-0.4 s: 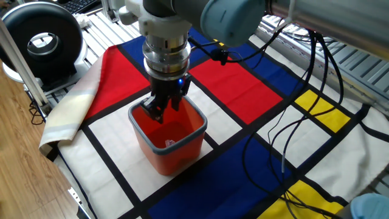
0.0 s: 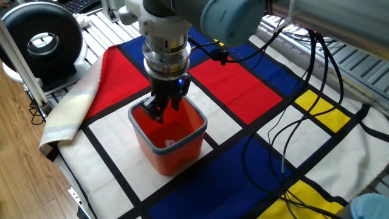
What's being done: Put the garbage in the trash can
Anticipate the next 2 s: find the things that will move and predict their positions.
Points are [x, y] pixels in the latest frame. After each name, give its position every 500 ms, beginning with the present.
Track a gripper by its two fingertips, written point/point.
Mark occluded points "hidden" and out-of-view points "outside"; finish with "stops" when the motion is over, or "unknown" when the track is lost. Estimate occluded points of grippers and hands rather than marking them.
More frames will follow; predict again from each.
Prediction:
gripper: [189, 97]/[189, 96] [205, 93]/[205, 93] [211, 95]/[212, 95] [216, 103]/[216, 102] [215, 108]/[215, 108]

